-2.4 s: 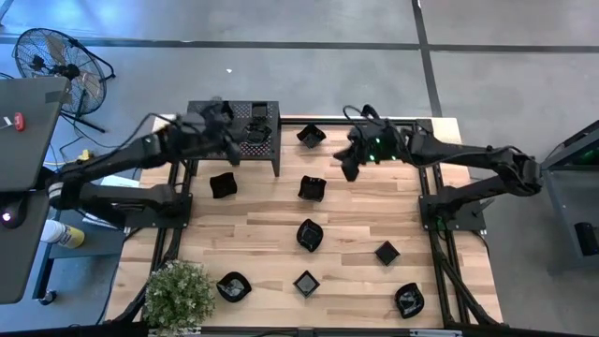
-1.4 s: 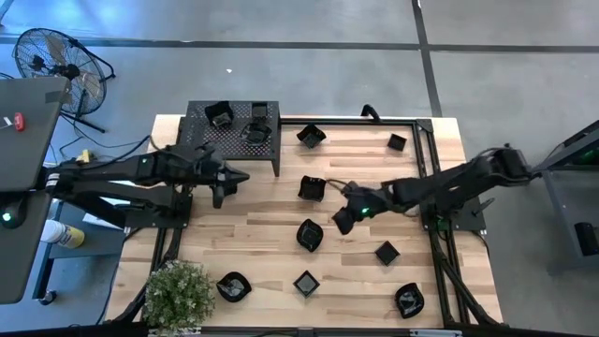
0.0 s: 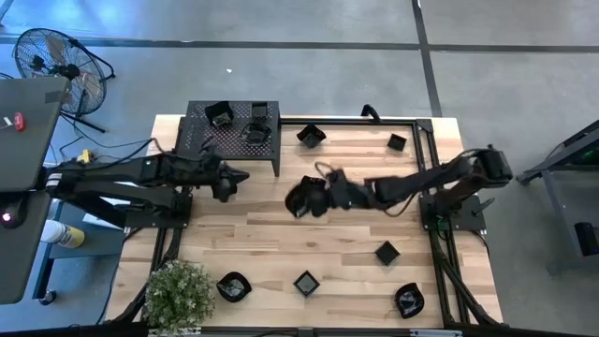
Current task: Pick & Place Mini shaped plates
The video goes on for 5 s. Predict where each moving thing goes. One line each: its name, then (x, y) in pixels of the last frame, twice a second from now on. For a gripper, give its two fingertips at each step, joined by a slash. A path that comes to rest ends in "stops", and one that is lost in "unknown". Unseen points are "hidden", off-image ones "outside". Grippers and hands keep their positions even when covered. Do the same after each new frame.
black teardrop mini plate: (299, 200) (292, 152) (288, 143) (279, 136) (261, 127) (255, 128) (252, 132) stops
robot's left gripper: (250, 175)/(250, 175) (267, 149)/(270, 152) (276, 145)/(278, 146) (258, 120)/(258, 120) (248, 116)/(248, 116) (252, 118)/(252, 118) (250, 121)/(250, 121) (251, 117)/(251, 121) (252, 132)/(253, 132) (236, 171)/(236, 171) (220, 183)/(220, 183)
robot's right gripper: (310, 194)/(310, 194) (305, 140)/(305, 140) (301, 137)/(301, 137) (301, 140)/(305, 135) (301, 142)/(305, 137) (302, 142)/(304, 138) (302, 142)/(304, 138) (302, 141)/(305, 137) (323, 140)/(323, 140) (345, 139)/(346, 138) (347, 141)/(347, 141)

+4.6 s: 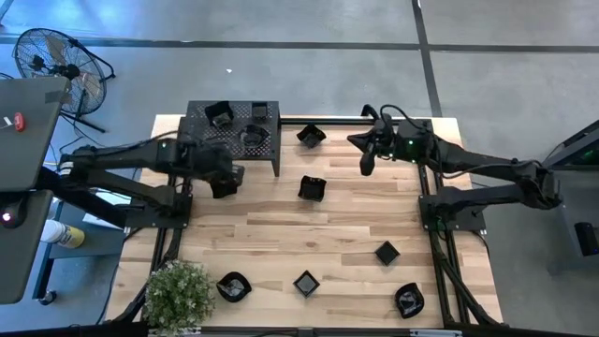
black wavy square mini plate: (223, 185) (223, 185) (223, 185) (225, 186) (228, 187) (237, 190) (245, 163) (226, 118) (222, 104) (223, 109) (224, 111)
robot's left gripper: (231, 173)/(231, 173) (219, 183)/(219, 183) (214, 187)/(216, 187) (212, 193)/(218, 190) (219, 194)/(220, 194) (224, 197)/(224, 197) (234, 175)/(234, 175) (210, 121)/(210, 121) (208, 107)/(208, 107) (213, 112)/(213, 112) (210, 114)/(214, 113)

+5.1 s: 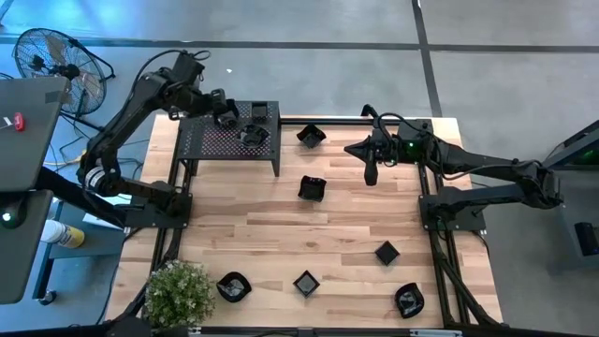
small black square dish: (387, 253) (387, 253) (387, 253) (387, 253) (387, 253) (386, 256) (366, 237) (347, 200) (329, 160) (312, 120) (294, 113)
robot's left gripper: (208, 112)/(214, 110) (237, 103)/(238, 103) (257, 137)/(257, 137) (247, 142)/(247, 142) (247, 145)/(247, 145) (247, 146)/(247, 146) (247, 144)/(247, 144) (259, 142)/(261, 144) (280, 132)/(283, 138) (297, 124)/(301, 130) (302, 120)/(303, 122)
robot's right gripper: (344, 149)/(344, 149) (350, 146)/(350, 146) (375, 207)/(375, 205) (384, 248)/(380, 242) (378, 251)/(376, 248) (379, 253)/(379, 252) (366, 235)/(366, 235) (326, 153)/(326, 153) (324, 114)/(324, 114) stops

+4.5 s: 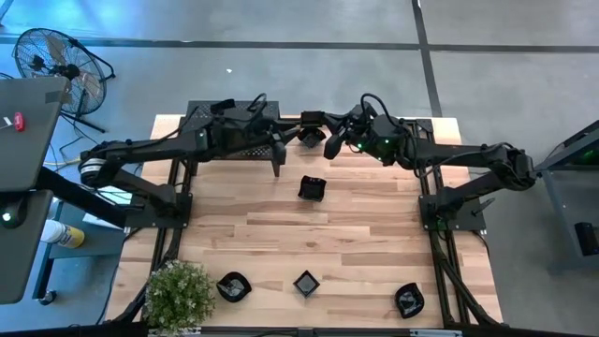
small black square dish: (312, 120) (294, 113) (277, 106) (259, 99) (261, 106) stops
robot's left gripper: (297, 124)/(301, 130) (302, 120)/(303, 122) (281, 107)/(281, 107) (253, 104)/(253, 104) (255, 109)/(255, 109) (253, 110)/(255, 110) (252, 106)/(254, 105) (266, 116)/(266, 116) (271, 136)/(271, 136) (269, 139)/(269, 139) (268, 141)/(268, 141)
robot's right gripper: (321, 115)/(322, 115) (321, 115)/(321, 115) (319, 117)/(322, 114) (316, 122)/(319, 119) (316, 123)/(318, 120) (316, 123)/(318, 120) (316, 123)/(318, 120) (322, 148)/(322, 148) (357, 211)/(357, 211) (399, 285)/(396, 280) (409, 286)/(406, 281)

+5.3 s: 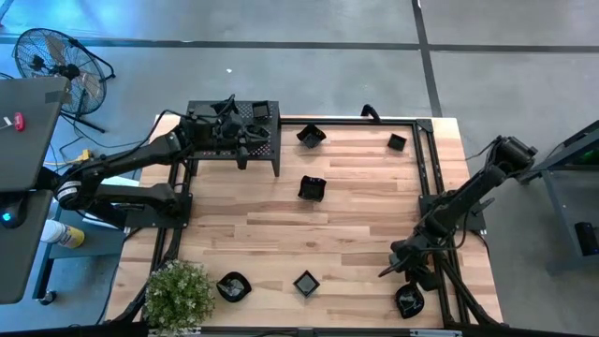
black teardrop mini plate: (409, 301) (407, 301) (384, 285) (325, 236) (290, 225) stops
robot's left gripper: (268, 141)/(268, 141) (268, 141)/(268, 141) (268, 141)/(268, 141) (268, 142)/(268, 142) (269, 148)/(269, 148) (268, 151)/(268, 151) (265, 162)/(265, 162) (267, 193)/(268, 194) (264, 223)/(270, 224) (276, 234)/(281, 234) (279, 231)/(279, 231)
robot's right gripper: (411, 288)/(408, 284) (411, 286)/(410, 284) (396, 284)/(396, 284) (338, 227)/(338, 227) (303, 224)/(303, 224) (306, 220)/(309, 217) (322, 189)/(322, 189) (336, 178)/(336, 178) (339, 174)/(339, 174) stops

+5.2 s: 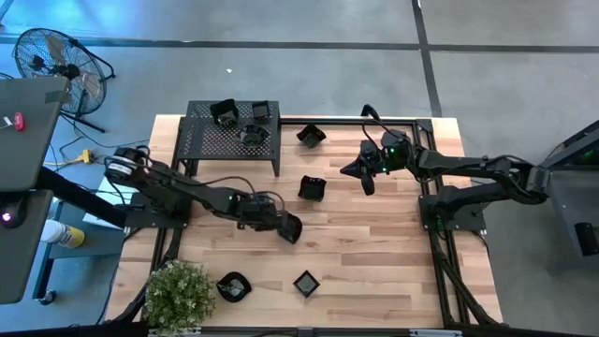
black teardrop mini plate: (288, 227) (285, 198) (258, 149) (249, 131) stops
robot's left gripper: (278, 227)/(278, 227) (279, 191)/(279, 191) (252, 127)/(252, 127) (240, 111)/(240, 111) (255, 138)/(255, 138) (263, 133)/(263, 133) (246, 141)/(246, 141) (245, 142)/(245, 142) (245, 147)/(245, 147) stops
robot's right gripper: (340, 171)/(340, 171) (339, 170)/(339, 169) (339, 169)/(339, 169) (338, 165)/(338, 165) (338, 162)/(338, 162) (338, 160)/(338, 160) (339, 161)/(339, 160) (378, 140)/(386, 141) (387, 137)/(394, 139) stops

